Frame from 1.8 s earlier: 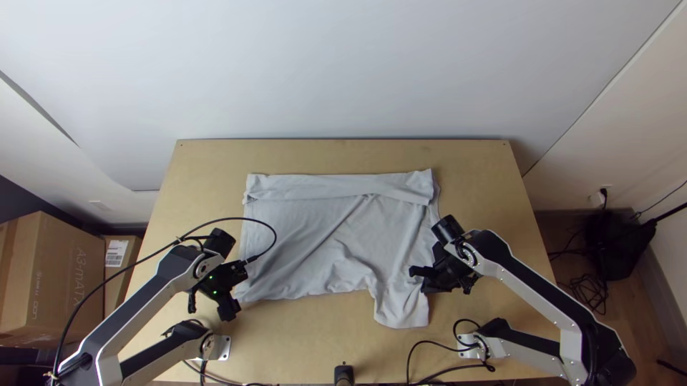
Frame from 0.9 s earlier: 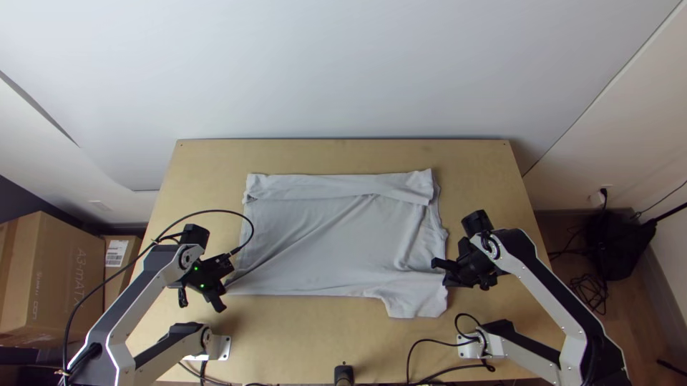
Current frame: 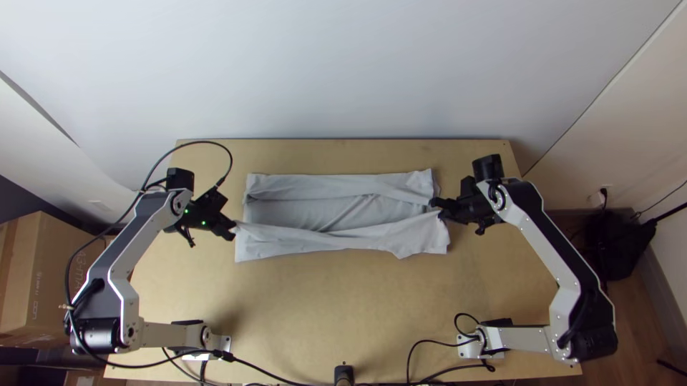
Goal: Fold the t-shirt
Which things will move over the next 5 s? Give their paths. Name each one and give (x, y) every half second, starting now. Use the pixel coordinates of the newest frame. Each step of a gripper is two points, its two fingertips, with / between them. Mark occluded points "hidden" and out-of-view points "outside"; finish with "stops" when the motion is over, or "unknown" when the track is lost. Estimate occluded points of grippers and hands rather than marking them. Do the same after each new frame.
light gray t-shirt: (341, 213) (340, 205) (341, 200) (341, 200) (341, 200) (341, 200) (315, 202) (258, 208) (231, 205) (257, 203) (270, 203)
robot's left gripper: (236, 225)/(236, 225) (237, 188)/(237, 188) (237, 174)/(256, 184) (226, 176)/(244, 178) (228, 196)/(242, 193) (254, 198)/(268, 195) (258, 205)/(274, 201) (169, 215)/(190, 210) (136, 189)/(169, 197) (186, 166)/(217, 183) (250, 168)/(275, 187)
robot's right gripper: (426, 211)/(452, 219) (418, 182)/(443, 189) (413, 164)/(437, 171) (433, 142)/(453, 157) (452, 126)/(456, 152) (462, 119)/(463, 146) (467, 117)/(466, 144) (473, 129)/(479, 152) (480, 158)/(498, 173) (479, 180)/(498, 194) (476, 193)/(496, 205)

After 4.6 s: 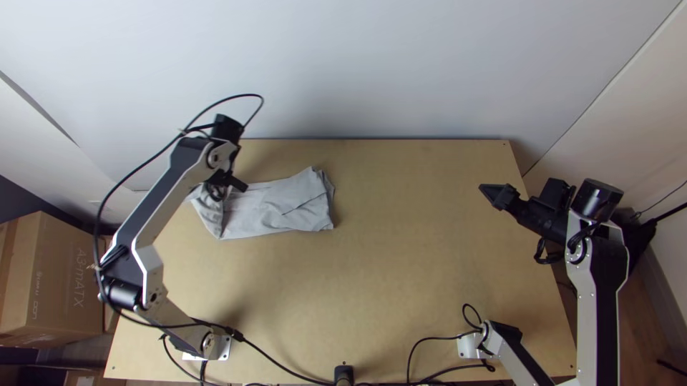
light gray t-shirt: (264, 203) (272, 203) (279, 203) (283, 204) (283, 204) (283, 204) (283, 204) (283, 204) (289, 203) stops
robot's left gripper: (198, 165)/(228, 183) (261, 169)/(285, 188) (311, 184)/(330, 205) (314, 145)/(345, 156) (214, 127)/(251, 127) (181, 136)/(220, 131) (164, 138)/(203, 133) (158, 140)/(197, 134) stops
robot's right gripper: (479, 183)/(498, 196) (476, 196)/(495, 208) (451, 221)/(472, 231) (395, 216)/(418, 220) (332, 187)/(357, 191) (296, 215)/(322, 219) (283, 223)/(308, 226) (284, 220)/(309, 224) (304, 202)/(329, 208) (305, 212)/(330, 218) (304, 214)/(329, 219)

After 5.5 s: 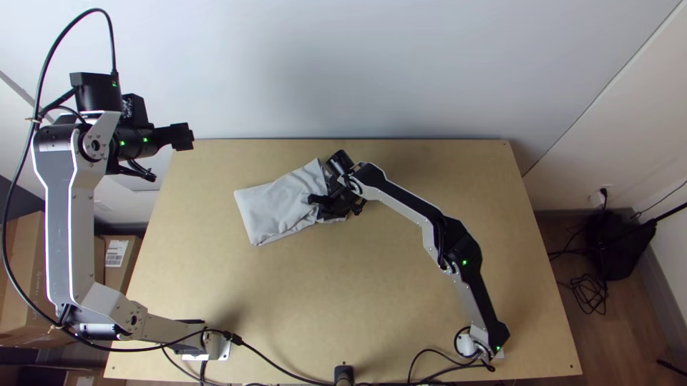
light gray t-shirt: (290, 203) (290, 203) (290, 203) (290, 203) (290, 203) (318, 196) (397, 171) (459, 166) (479, 169) stops
robot's left gripper: (155, 142)/(194, 137) (155, 142)/(194, 137) (152, 142)/(192, 137) (148, 142)/(187, 137) (146, 140)/(185, 135) (147, 140)/(187, 135) (153, 134)/(192, 130) (157, 129)/(195, 126) (156, 129)/(195, 125) (113, 107)/(159, 101) (57, 157)/(112, 150)
robot's right gripper: (306, 215)/(331, 219) (320, 199)/(344, 205) (333, 192)/(355, 199) (319, 171)/(339, 179) (316, 187)/(335, 196) (335, 186)/(352, 196) (428, 153)/(440, 169) (494, 159)/(502, 179) (521, 166)/(531, 187) (631, 67)/(670, 84) outside

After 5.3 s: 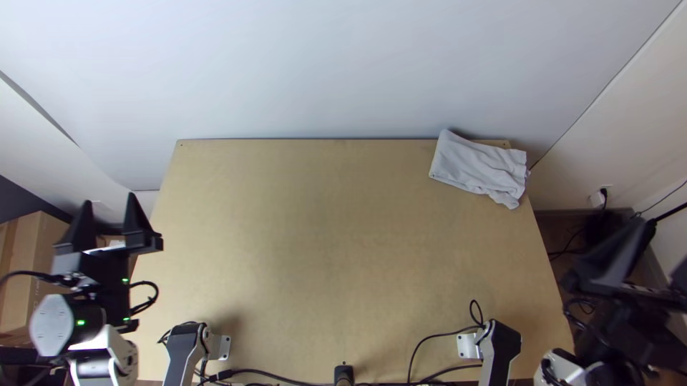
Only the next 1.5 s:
robot's left gripper: (89, 197)/(139, 190) (157, 227)/(195, 224) (174, 236)/(208, 232) (174, 236)/(209, 232)
robot's right gripper: (650, 209)/outside (541, 221)/(586, 232) (525, 236)/(555, 254) (525, 236)/(555, 254)

